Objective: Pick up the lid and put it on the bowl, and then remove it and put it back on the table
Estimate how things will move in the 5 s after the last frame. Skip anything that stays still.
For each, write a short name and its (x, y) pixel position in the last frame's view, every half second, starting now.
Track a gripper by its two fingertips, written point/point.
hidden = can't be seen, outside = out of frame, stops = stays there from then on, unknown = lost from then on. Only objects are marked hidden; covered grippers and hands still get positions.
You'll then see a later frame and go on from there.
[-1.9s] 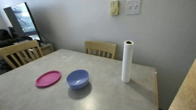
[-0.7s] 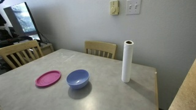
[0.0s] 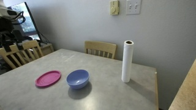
gripper: (22, 49)/(10, 51) (24, 48)/(14, 49) (32, 54)/(24, 54) (38, 60)/(30, 61) (38, 60)/(30, 61) (38, 63)/(33, 62) (48, 68)/(43, 68) (45, 70)/(40, 69) (45, 70)/(40, 70) (46, 70)/(41, 70) (47, 71)/(43, 71)

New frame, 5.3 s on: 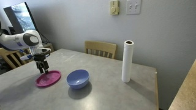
pink plastic lid: (48, 79) (49, 79) (49, 79) (52, 78) (51, 77) (46, 74) (48, 63) (59, 54) (65, 55) (68, 60) (70, 65)
gripper: (47, 74)/(42, 73) (48, 74)/(43, 74) (48, 75)/(45, 75) (47, 75)/(46, 75) (46, 73)/(46, 73) (40, 69)/(40, 70) (41, 61)/(40, 62) (50, 52)/(50, 53) (58, 49)/(57, 50) (59, 56)/(58, 56) (61, 60)/(60, 61)

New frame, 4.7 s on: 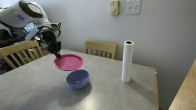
pink plastic lid: (69, 62) (70, 67) (73, 69) (76, 72) (77, 74) (76, 76) stops
gripper: (60, 58)/(59, 58) (61, 62)/(60, 63) (65, 67)/(64, 68) (69, 68)/(68, 69) (68, 71)/(67, 72) (67, 73)/(66, 73) (67, 74)/(66, 74) (67, 74)/(66, 74) (67, 73)/(67, 74) (67, 73)/(67, 73) (68, 72)/(66, 74)

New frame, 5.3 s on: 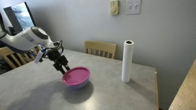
gripper: (68, 70)/(64, 74) (67, 66)/(61, 70) (62, 64)/(53, 67) (59, 60)/(48, 62) (57, 57)/(44, 58) stops

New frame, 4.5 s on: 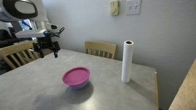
gripper: (56, 57)/(44, 57) (56, 57)/(44, 57) (58, 57)/(48, 58) (72, 63)/(63, 63) (73, 64)/(64, 64) (76, 69)/(69, 68) (75, 66)/(68, 66) (73, 70)/(67, 69) (74, 71)/(68, 70) (73, 72)/(68, 71) (69, 73)/(67, 73)

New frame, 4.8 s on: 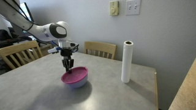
pink plastic lid: (75, 75) (74, 76) (74, 76) (74, 76) (74, 75) (73, 74) (67, 73) (58, 72) (63, 73) (72, 72) (73, 70)
blue plastic bowl: (77, 78) (77, 78) (77, 78) (78, 79) (79, 80) stops
gripper: (71, 73)/(68, 72) (67, 74)/(66, 74) (67, 74)/(66, 74) (69, 73)/(68, 73) (68, 71)/(68, 71) (68, 70)/(67, 69) (59, 66)/(58, 66) (49, 65)/(48, 65) (52, 68)/(51, 69) (69, 70)/(68, 70) (63, 68)/(62, 68)

